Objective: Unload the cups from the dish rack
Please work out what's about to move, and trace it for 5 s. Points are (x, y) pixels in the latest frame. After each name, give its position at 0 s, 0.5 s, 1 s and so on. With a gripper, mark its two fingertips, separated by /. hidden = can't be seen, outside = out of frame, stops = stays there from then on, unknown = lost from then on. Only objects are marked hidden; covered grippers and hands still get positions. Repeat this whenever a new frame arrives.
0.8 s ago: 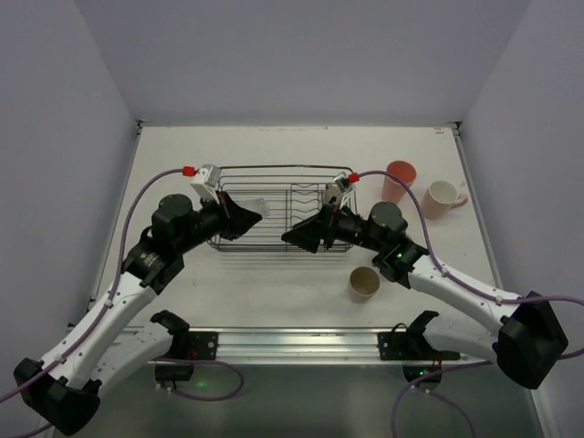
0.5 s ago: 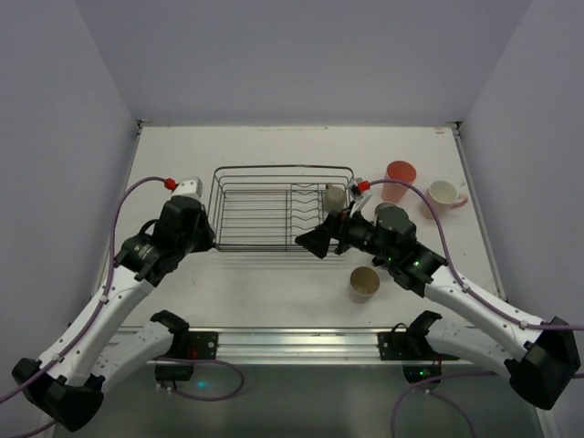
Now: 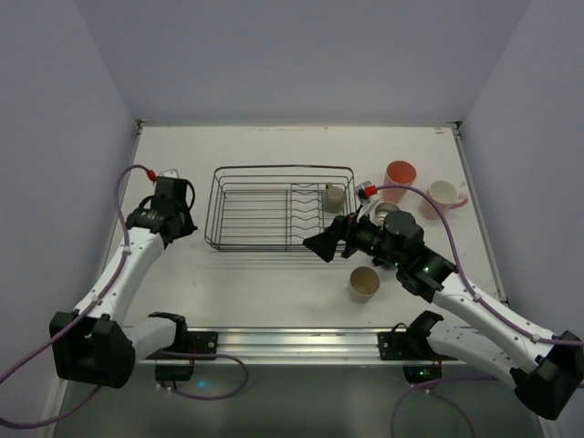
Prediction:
robot's left gripper: (184, 230)/(185, 230) (192, 243)/(195, 242) (188, 239)/(197, 237) (187, 203)/(205, 201) (219, 203)/(238, 211) (218, 205)/(238, 214) (218, 205)/(239, 214) (218, 205)/(238, 213) (218, 205)/(238, 213) (222, 206)/(241, 214) (248, 212)/(261, 219)
robot's right gripper: (304, 241)/(324, 230) (307, 239)/(329, 229) (309, 231)/(333, 224) (329, 204)/(346, 202) (330, 194)/(351, 184) (326, 198)/(344, 187) (322, 200)/(341, 187) (327, 202)/(344, 190) (329, 203)/(344, 192) (333, 191)/(351, 181) (327, 198)/(346, 193)

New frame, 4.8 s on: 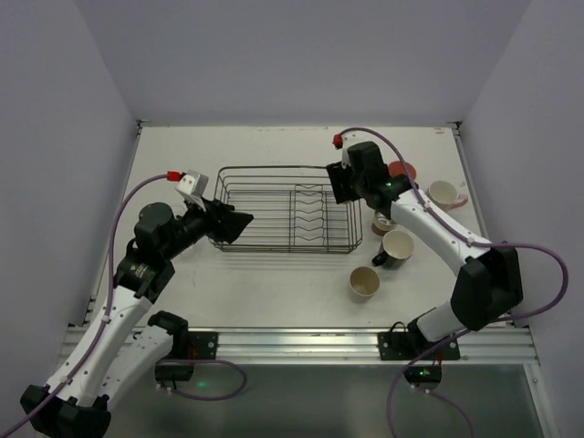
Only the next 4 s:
small grey-beige mug: hidden (275, 217) (267, 214) (257, 213) (254, 232) (251, 262) (247, 280) stops
robot's left gripper: (236, 208)/(252, 216) (263, 219)/(271, 222) (271, 219)/(273, 220) (264, 219)/(264, 219) (256, 241)/(256, 241) (263, 278)/(263, 278) (259, 286)/(259, 286) (252, 281)/(262, 285) (253, 239)/(282, 251)
robot's right gripper: (337, 190)/(357, 183) (293, 208)/(305, 205) (268, 220)/(274, 218) (266, 219)/(269, 219) (285, 215)/(293, 207) (310, 210)/(333, 200) (317, 210)/(342, 201) (322, 208)/(348, 200) (339, 203)/(368, 195)

